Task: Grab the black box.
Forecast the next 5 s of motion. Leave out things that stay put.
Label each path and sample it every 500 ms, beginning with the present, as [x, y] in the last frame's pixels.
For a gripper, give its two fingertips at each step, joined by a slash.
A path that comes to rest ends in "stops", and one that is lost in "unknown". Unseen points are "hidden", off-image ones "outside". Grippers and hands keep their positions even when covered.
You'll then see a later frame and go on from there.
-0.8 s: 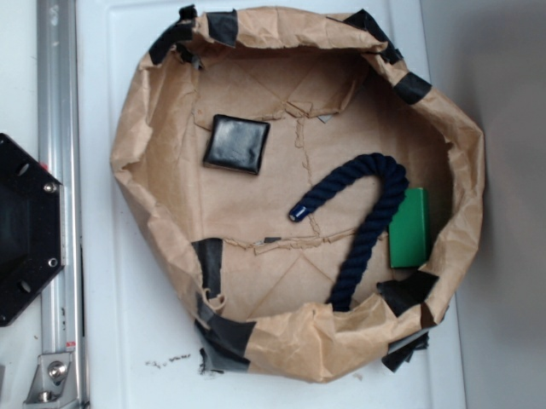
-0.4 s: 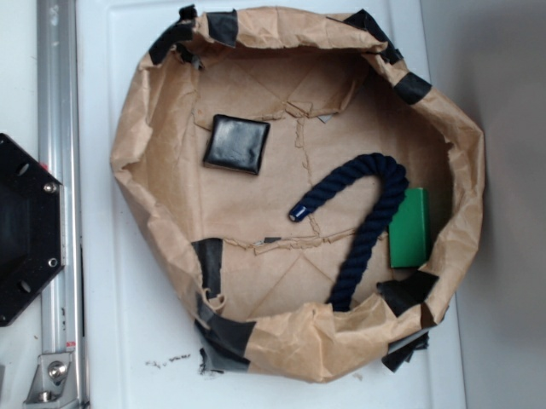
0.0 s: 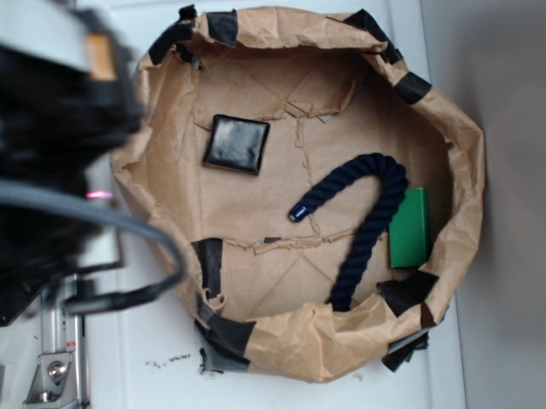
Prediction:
robot's right gripper: [103, 110]/[122, 236] [266, 92]/[236, 184] [278, 87]/[239, 168] [245, 105]/[209, 174] [219, 114]/[185, 177] [219, 93]/[189, 160] [229, 84]/[210, 155] [243, 95]/[226, 163] [250, 133]/[232, 200] [253, 165]/[234, 233] [264, 153]/[247, 221]

